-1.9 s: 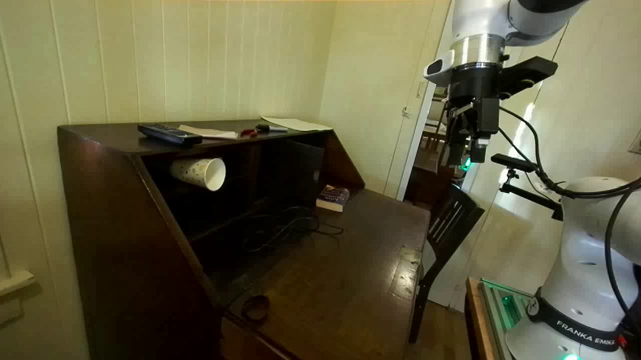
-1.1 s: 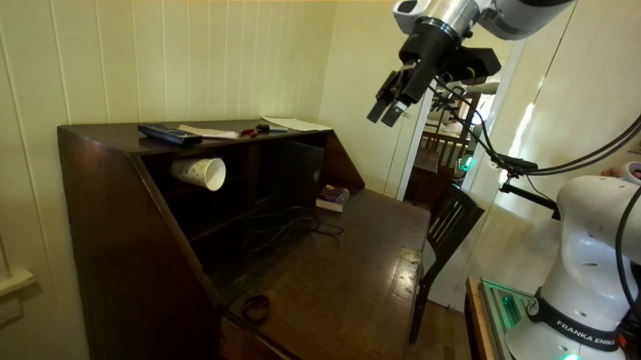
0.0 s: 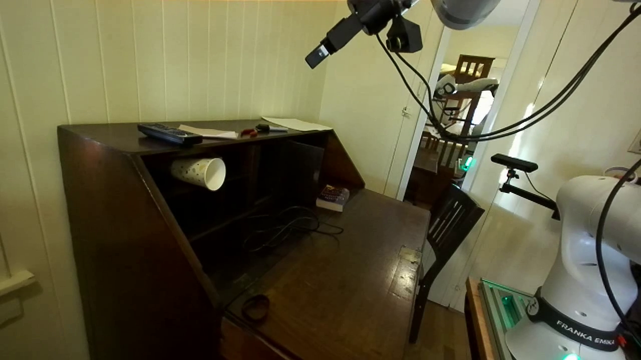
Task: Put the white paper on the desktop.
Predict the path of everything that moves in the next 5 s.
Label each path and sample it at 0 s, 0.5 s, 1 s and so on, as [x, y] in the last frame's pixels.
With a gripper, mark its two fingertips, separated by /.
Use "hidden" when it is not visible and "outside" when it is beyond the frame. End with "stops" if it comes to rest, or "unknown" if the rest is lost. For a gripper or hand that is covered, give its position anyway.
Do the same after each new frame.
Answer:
gripper: [310, 61]/[308, 64] [299, 69]/[301, 78] [277, 71]/[278, 87] [260, 75]/[258, 93] [231, 101]/[228, 120] [221, 109]/[217, 129] [217, 112]/[213, 131] [220, 115]/[215, 133] [224, 124]/[221, 135] [229, 127]/[226, 135] [227, 112]/[216, 118]

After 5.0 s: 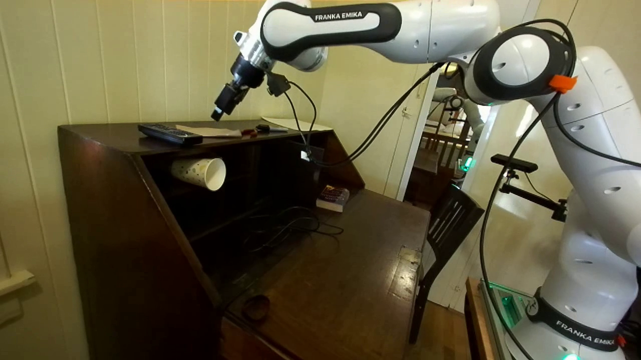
white folded paper: [208, 131] [208, 131] [208, 131] [208, 131] [208, 131] [207, 130] [203, 123] [199, 117] [212, 116] [252, 124] [294, 140]
gripper: [227, 112]/[216, 118] [242, 103]/[233, 110] [251, 105]/[245, 113] [244, 121]/[241, 131] [231, 121]/[222, 128] [235, 126]/[222, 130] [231, 131]/[222, 134] [224, 128]/[222, 129] [231, 97]/[231, 97] [272, 107]/[272, 107] [314, 126]/[314, 126]

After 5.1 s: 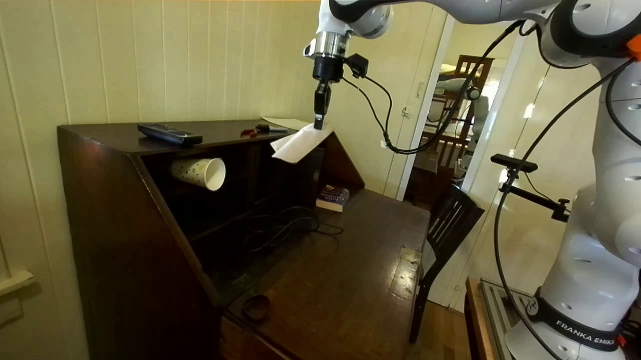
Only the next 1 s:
white folded paper: [299, 143] [333, 161] [352, 184]
gripper: [319, 129]/[319, 129] [348, 145]/[348, 145] [367, 173]/[367, 173]

